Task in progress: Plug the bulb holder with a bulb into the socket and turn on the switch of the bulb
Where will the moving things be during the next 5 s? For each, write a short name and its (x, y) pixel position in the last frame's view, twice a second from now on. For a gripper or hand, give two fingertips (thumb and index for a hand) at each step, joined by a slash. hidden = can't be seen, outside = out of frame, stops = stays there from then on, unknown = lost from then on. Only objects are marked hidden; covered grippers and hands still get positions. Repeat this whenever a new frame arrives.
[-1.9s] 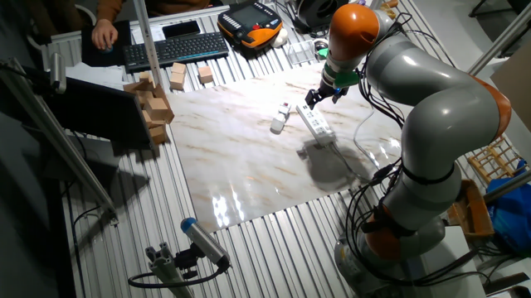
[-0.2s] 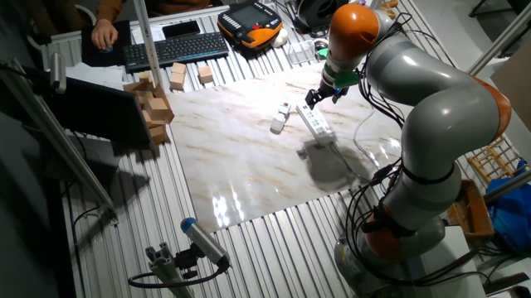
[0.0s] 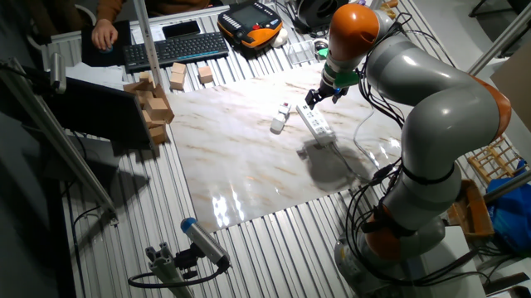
gripper: (311, 108)/(332, 103) (314, 109)/(329, 104) (318, 109)/(325, 106) stops

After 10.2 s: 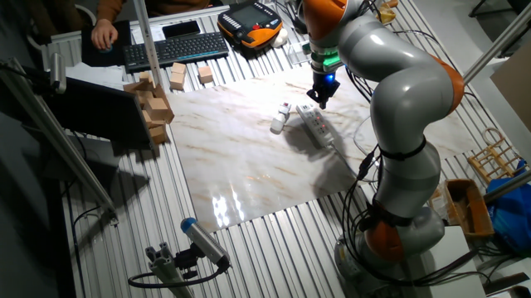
human hand: (114, 41)/(109, 46) (127, 24)/(121, 30) (132, 25)/(127, 31) (137, 27)/(133, 33) stops
gripper: (322, 108)/(322, 108) (322, 108)/(322, 108) (321, 108)/(321, 108) (321, 108)/(321, 108) (321, 108)/(321, 108) (321, 108)/(321, 108) (315, 107)/(315, 107) (309, 108)/(309, 108) stops

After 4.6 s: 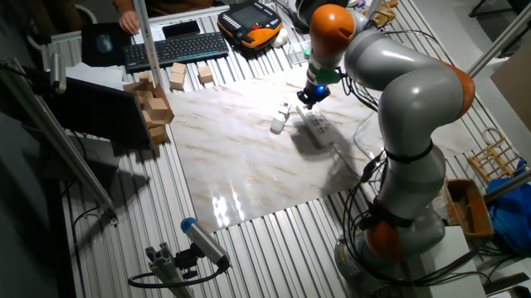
gripper: (308, 108)/(308, 108) (303, 107)/(304, 107) (287, 105)/(296, 106) (277, 103)/(292, 106) (274, 104)/(290, 109) (275, 105)/(291, 109) (275, 105)/(291, 110) (276, 105)/(291, 110) (281, 107)/(290, 109) (285, 106)/(294, 110) (292, 107)/(300, 112)

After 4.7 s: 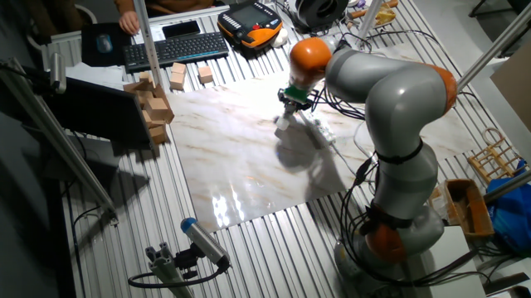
white bulb holder with bulb: (286, 116) (292, 115) (298, 115) stops
gripper: (286, 107)/(296, 111) (294, 106)/(302, 111) (302, 105)/(309, 112) (306, 107)/(313, 113) (306, 106)/(314, 113) (307, 106)/(314, 113) (306, 106)/(313, 113) stops

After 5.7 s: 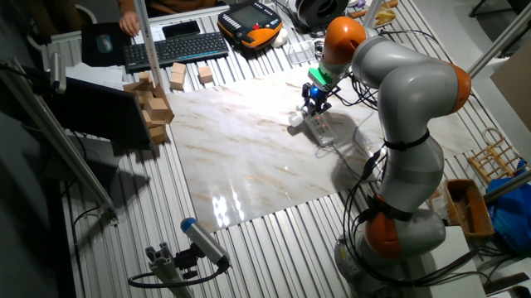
gripper: (305, 108)/(311, 115) (307, 108)/(313, 114) (306, 108)/(313, 115) (307, 108)/(312, 116) (306, 108)/(311, 116) (305, 109)/(310, 116) (304, 107)/(311, 116) (303, 102)/(311, 110) (308, 102)/(318, 109) (310, 103)/(325, 110) (314, 106)/(327, 112)

